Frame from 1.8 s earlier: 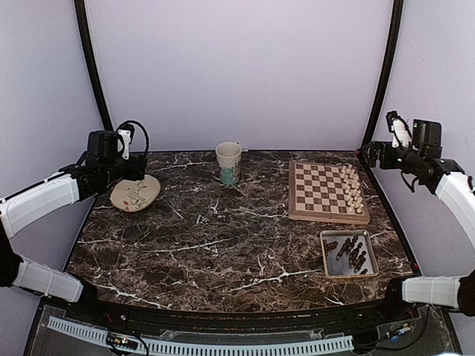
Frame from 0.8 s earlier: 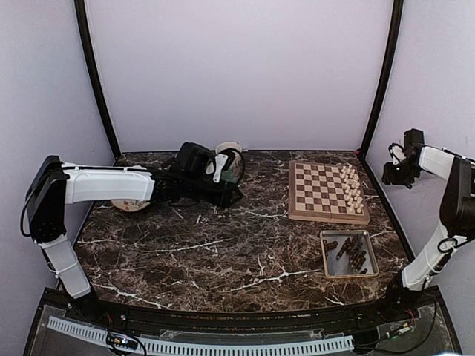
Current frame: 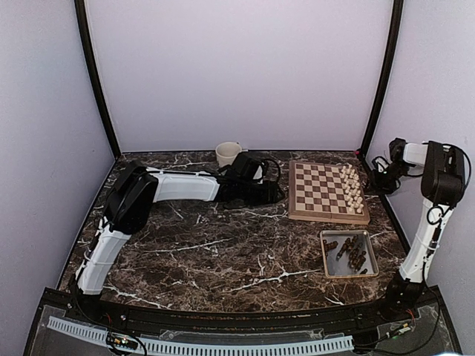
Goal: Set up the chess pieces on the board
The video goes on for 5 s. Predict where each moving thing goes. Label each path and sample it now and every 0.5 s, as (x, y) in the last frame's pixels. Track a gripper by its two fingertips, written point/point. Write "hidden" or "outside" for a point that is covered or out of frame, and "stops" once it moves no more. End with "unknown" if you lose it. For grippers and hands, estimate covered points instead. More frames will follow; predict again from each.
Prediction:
wooden chessboard: (327, 192) (327, 192) (322, 193) (314, 195) (293, 204) (271, 214) (248, 227) (236, 238) (232, 242) stops
dark chess knight: (360, 263) (360, 263) (360, 263) (361, 263) (365, 265) (369, 266) stops
robot's left gripper: (269, 200)/(284, 197) (276, 205)/(291, 200) (282, 206)/(292, 203) (274, 211)/(283, 209) (251, 224)/(260, 222) (226, 234)/(236, 234) (199, 250)/(210, 250) (183, 264)/(194, 265) (174, 243)/(201, 247) (162, 186)/(193, 196) (170, 163)/(202, 173)
robot's right gripper: (365, 190)/(376, 193) (362, 190)/(368, 192) (358, 190)/(361, 191) (348, 190)/(350, 191) (327, 197)/(329, 197) (309, 210)/(311, 209) (290, 225)/(291, 225) (280, 245)/(282, 244) (283, 237)/(287, 235) (292, 240)/(303, 216) (309, 195)/(326, 169)

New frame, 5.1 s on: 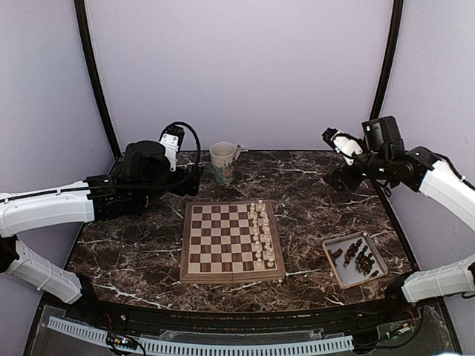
metal tray: (355, 260) (355, 260) (355, 260) (355, 260) (340, 253) (321, 243) stops
dark chess bishop: (351, 249) (351, 249) (351, 249) (351, 249) (336, 243) (318, 233) stops
dark chess knight: (369, 266) (369, 266) (369, 266) (369, 266) (352, 260) (332, 251) stops
robot's left gripper: (169, 160)/(202, 168) (183, 165)/(207, 172) (193, 176)/(213, 184) (192, 181)/(212, 189) (191, 183)/(211, 191) (192, 185)/(212, 192) (196, 186)/(215, 194) (209, 188)/(227, 197) (214, 191)/(230, 199) (216, 197)/(232, 205) (216, 197)/(233, 206)
robot's right gripper: (323, 180)/(344, 157) (341, 221)/(346, 206) (340, 236)/(341, 226) (334, 244)/(335, 237) (312, 236)/(313, 230) (295, 224)/(297, 219) (309, 213)/(312, 205) (320, 216)/(322, 210) (317, 226)/(320, 220) (317, 232)/(320, 226) (316, 230)/(318, 228)

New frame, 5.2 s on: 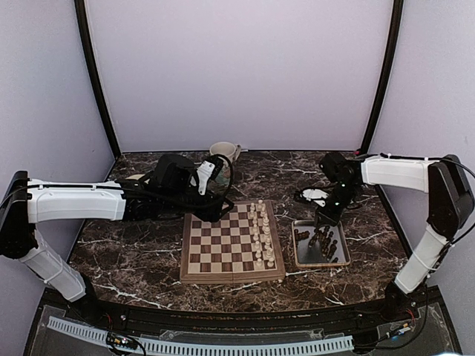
dark chess bishop: (317, 229) (307, 212) (266, 198) (229, 235) (225, 240) (225, 240) (225, 240) (225, 240) (222, 238) (206, 226) (196, 222)
robot's left gripper: (216, 197)/(233, 206) (217, 199)/(233, 207) (175, 187)/(195, 190) (136, 195)/(165, 191) (131, 197)/(160, 192) (183, 194)/(196, 200) (217, 225)/(223, 230) (225, 233)/(230, 238) (224, 236)/(226, 238) (202, 217)/(204, 219) (195, 217)/(198, 218)
robot's right gripper: (316, 226)/(317, 223) (310, 210)/(311, 208) (263, 193)/(264, 191) (228, 232)/(228, 230) (224, 241)/(224, 236) (260, 209)/(261, 200) (321, 193)/(326, 187) (320, 188)/(325, 182) stops

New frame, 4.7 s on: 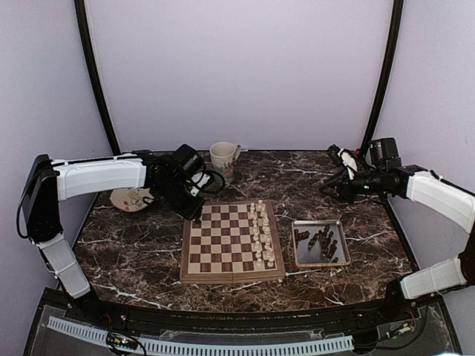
robot's left gripper: (196, 215)/(199, 216) (193, 219)/(196, 220) (194, 219)/(197, 220) (195, 218)/(198, 219) (192, 216)/(200, 220) (188, 181)/(211, 192) (199, 181)/(221, 195) (219, 163)/(239, 175) (224, 176)/(238, 188) (221, 173)/(236, 185) (222, 176)/(236, 189)
robot's right gripper: (320, 190)/(325, 184) (320, 190)/(325, 184) (320, 191)/(325, 184) (320, 191)/(325, 184) (320, 191)/(324, 185) (323, 181)/(329, 173) (336, 205)/(342, 197) (337, 222)/(342, 215) (334, 242)/(336, 235) (335, 246)/(336, 240) (335, 248)/(335, 247)

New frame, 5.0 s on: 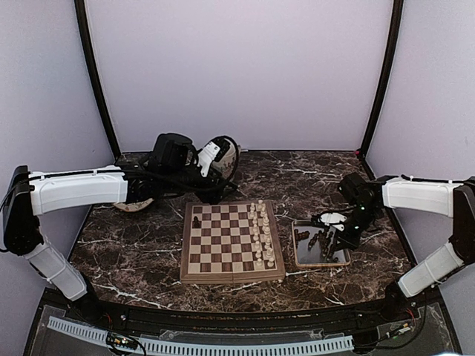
dark chess knight: (332, 251) (335, 243) (327, 224) (264, 229) (224, 241) (223, 245) (223, 245) (223, 245) (223, 245) (223, 245) (194, 254)
robot's left gripper: (221, 176)/(236, 189) (224, 180)/(238, 194) (218, 178)/(234, 192) (175, 151)/(196, 157) (150, 136)/(171, 138) (163, 141)/(182, 144) (215, 191)/(225, 200) (219, 230)/(226, 241) (221, 238)/(224, 245) (222, 242)/(224, 244) (191, 250)/(193, 252)
robot's right gripper: (335, 248)/(335, 247) (339, 239)/(340, 238) (331, 223)/(331, 221) (258, 205)/(259, 203) (225, 241)/(225, 239) (230, 239)/(230, 231) (313, 200)/(317, 192) (318, 196)/(322, 189) stops

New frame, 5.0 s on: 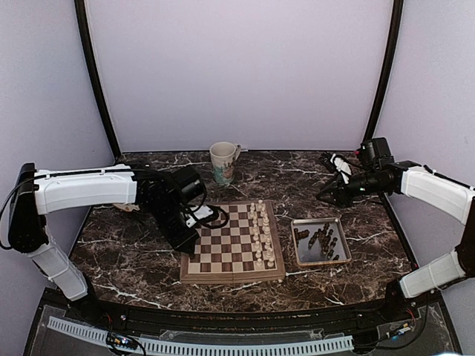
robot's left gripper: (190, 250)/(192, 252) (191, 252)/(192, 254) (193, 252)/(194, 254) (190, 249)/(196, 256) (234, 191)/(244, 200) (238, 197)/(247, 204) (238, 189)/(248, 196) stops
robot's right gripper: (317, 197)/(321, 190) (317, 197)/(321, 190) (317, 198)/(321, 190) (317, 198)/(320, 191) (320, 200)/(323, 194) (338, 232)/(342, 225) (337, 241)/(341, 234) (334, 242)/(336, 238) stops

